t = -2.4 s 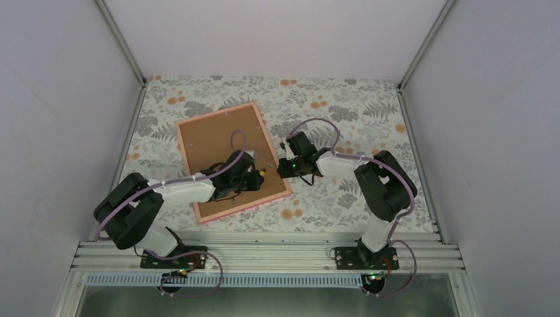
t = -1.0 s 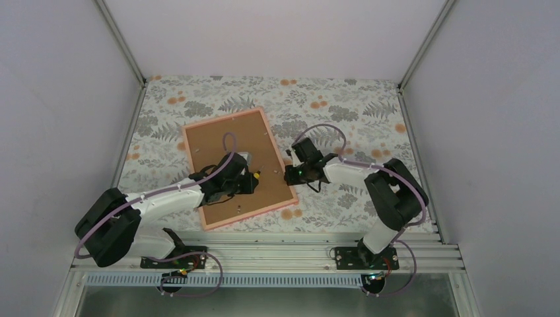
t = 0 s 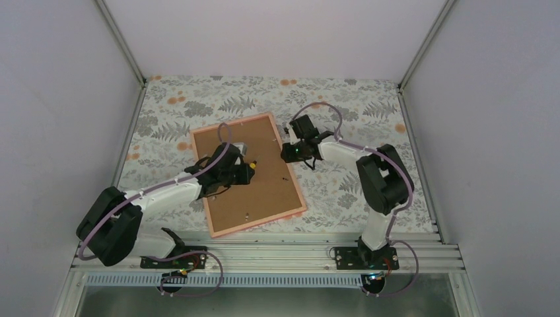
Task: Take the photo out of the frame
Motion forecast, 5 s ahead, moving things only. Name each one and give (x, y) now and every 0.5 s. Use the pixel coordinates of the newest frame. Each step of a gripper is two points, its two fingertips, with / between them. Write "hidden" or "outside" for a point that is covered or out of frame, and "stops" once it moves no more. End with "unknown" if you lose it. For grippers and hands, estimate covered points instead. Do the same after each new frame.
pink picture frame: (245, 171) (245, 171) (245, 171) (245, 171) (245, 171) (245, 171) (245, 171) (245, 171) (247, 171) (259, 170) (278, 163)
brown backing board: (245, 171) (245, 171) (245, 171) (245, 171) (245, 171) (245, 171) (245, 171) (245, 171) (247, 171) (259, 170) (278, 163)
yellow screwdriver: (252, 166) (256, 160) (262, 157) (265, 156) (267, 153) (267, 150) (265, 148) (262, 149) (255, 153) (246, 153) (243, 154)
robot's left gripper: (249, 172)/(253, 172) (254, 166)/(258, 166) (259, 163)/(262, 163) (263, 160)/(266, 160) (265, 158)/(268, 158) (265, 155)/(268, 155) (262, 152)/(265, 152) (260, 155)/(263, 155) (253, 159)/(256, 159) (244, 159)/(247, 159) (241, 158)/(245, 157)
robot's right gripper: (282, 156)/(288, 155) (280, 151)/(285, 150) (280, 151)/(282, 151) (280, 151)/(282, 151) (280, 151)/(282, 151) (280, 151)/(281, 151) (280, 151)/(281, 151) (280, 151)/(281, 151) (282, 151)/(283, 151) (297, 154)/(298, 154) (322, 155)/(324, 156)

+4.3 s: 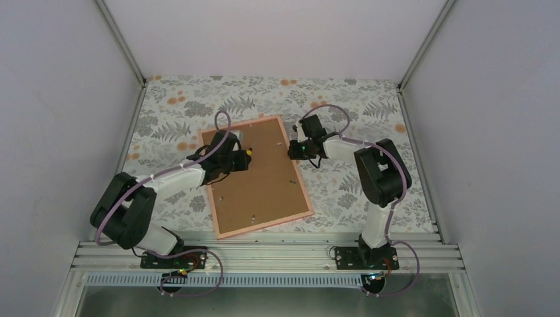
pink picture frame: (252, 173) (272, 165) (285, 159) (282, 159) (269, 156) (256, 154) (246, 150) (246, 150) (246, 150) (245, 151) (240, 158)
brown backing board: (252, 173) (272, 165) (285, 159) (282, 159) (269, 156) (256, 154) (246, 150) (246, 150) (246, 150) (245, 151) (240, 158)
robot's right gripper: (289, 153)/(291, 153) (314, 154)/(315, 155) (324, 155)/(329, 157) (317, 167)/(329, 171) (301, 184)/(314, 186) (272, 191)/(285, 191) (258, 183)/(272, 181) (286, 133)/(300, 132) (290, 123)/(302, 122) (291, 130)/(302, 130) (291, 149)/(301, 148)

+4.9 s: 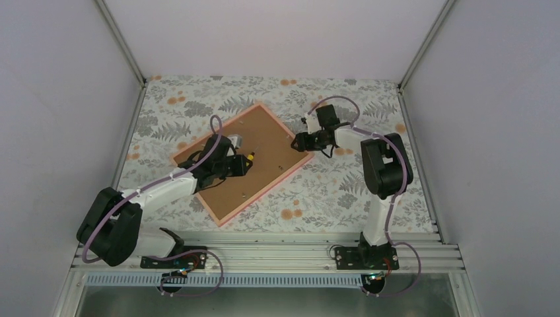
pink picture frame: (241, 158) (237, 164) (234, 164) (233, 163) (236, 162) (236, 162) (236, 162) (236, 162) (236, 162) (244, 158) (265, 150)
brown backing board: (241, 158) (237, 164) (234, 164) (233, 163) (236, 162) (236, 162) (236, 162) (236, 162) (236, 162) (244, 158) (265, 150)
yellow screwdriver: (250, 158) (258, 160) (266, 164) (269, 167) (272, 169) (277, 172) (280, 170) (280, 167) (277, 166) (272, 166) (236, 153)
robot's left gripper: (248, 164)/(251, 163) (256, 166)/(259, 166) (263, 170)/(267, 171) (266, 172)/(270, 172) (270, 174)/(273, 174) (274, 177)/(278, 177) (277, 176)/(281, 176) (277, 173)/(281, 173) (275, 173)/(278, 173) (269, 172)/(273, 172) (235, 156)/(238, 155)
robot's right gripper: (291, 146)/(302, 146) (292, 160)/(301, 159) (294, 162)/(297, 161) (296, 168)/(297, 168) (297, 173)/(298, 173) (296, 174)/(297, 174) (296, 174)/(297, 174) (296, 174)/(297, 174) (297, 173)/(298, 173) (305, 173)/(306, 173) (323, 171)/(325, 172)

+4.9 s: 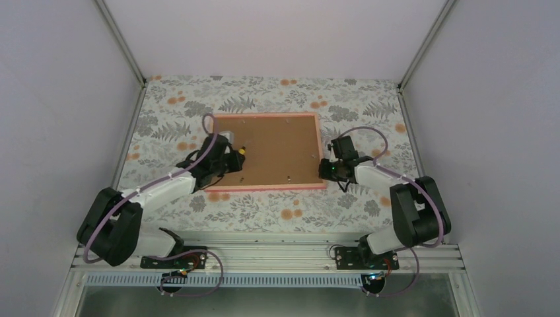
pink picture frame: (264, 150) (273, 150) stops
brown backing board: (264, 150) (273, 150) stops
yellow screwdriver: (242, 152) (199, 154) (187, 153) stops
robot's left gripper: (240, 158)/(244, 157) (197, 154)/(201, 152) (180, 157)/(184, 155) (181, 152)/(187, 149) (178, 156)/(192, 149) (199, 160)/(214, 154) (210, 173)/(222, 170) (217, 173)/(223, 172) (218, 175)/(222, 175) (215, 171)/(219, 171) (215, 171)/(219, 171)
robot's right gripper: (321, 171)/(323, 171) (330, 174)/(332, 174) (330, 173)/(332, 173) (329, 172)/(332, 173) (327, 170)/(334, 172) (317, 168)/(332, 170) (289, 176)/(306, 172) (271, 187)/(287, 176) (264, 200)/(278, 182) (269, 199)/(280, 180) (272, 186)/(279, 172)

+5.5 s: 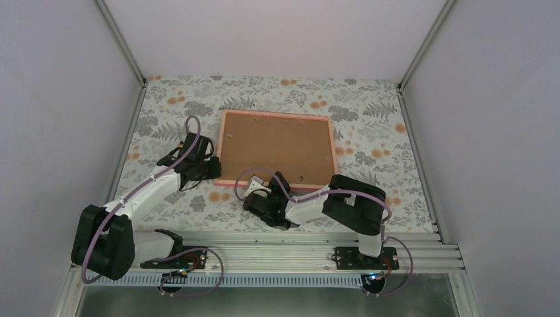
pink picture frame: (277, 149) (283, 146) (280, 135) (270, 110) (286, 114) (300, 137) (303, 157) (289, 160) (274, 163) (261, 169) (252, 172)
brown backing board: (277, 149) (283, 146) (280, 135) (271, 109) hidden hidden hidden hidden hidden hidden hidden
sunset photo with cream border: hidden hidden hidden hidden (284, 114) (299, 137) (302, 155) (289, 158) (275, 163) (262, 168) (252, 171)
robot's left gripper: (215, 169)/(219, 168) (209, 144)/(222, 142) (182, 133)/(208, 127) (172, 137)/(198, 130) (179, 142)/(204, 135) (183, 144)/(207, 137) (189, 147)/(212, 140) (194, 148)/(217, 141) (202, 154)/(226, 147) (201, 161)/(225, 154) (195, 171)/(220, 163)
robot's right gripper: (275, 181)/(278, 176) (281, 175)/(282, 171) (278, 159)/(281, 156) (277, 140)/(281, 137) (298, 126)/(303, 125) (316, 144)/(318, 146) (324, 169)/(325, 172) (315, 168)/(316, 171) (304, 172)/(306, 174) (294, 175)/(297, 177) (281, 167)/(284, 169)

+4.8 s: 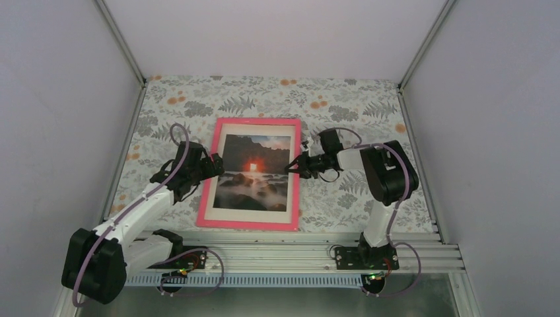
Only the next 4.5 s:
pink picture frame: (253, 173) (251, 171) (250, 169) (248, 167) (248, 167) (248, 166) (247, 165) (248, 161) (250, 154) (286, 143)
robot's left gripper: (196, 168)/(221, 160) (192, 172)/(217, 164) (191, 175)/(216, 167) (194, 178)/(215, 172) (197, 180)/(214, 176) (200, 180)/(209, 178) (201, 180)/(207, 179) (200, 178)/(206, 177) (201, 171)/(208, 170) (236, 160)/(242, 159)
robot's right gripper: (286, 170)/(288, 172) (281, 163)/(285, 166) (285, 157)/(294, 161) (284, 167)/(296, 168) (284, 170)/(295, 169) (287, 169)/(293, 169) (287, 169)/(291, 169) (287, 166)/(291, 166) (292, 158)/(295, 157) (327, 147)/(330, 147)

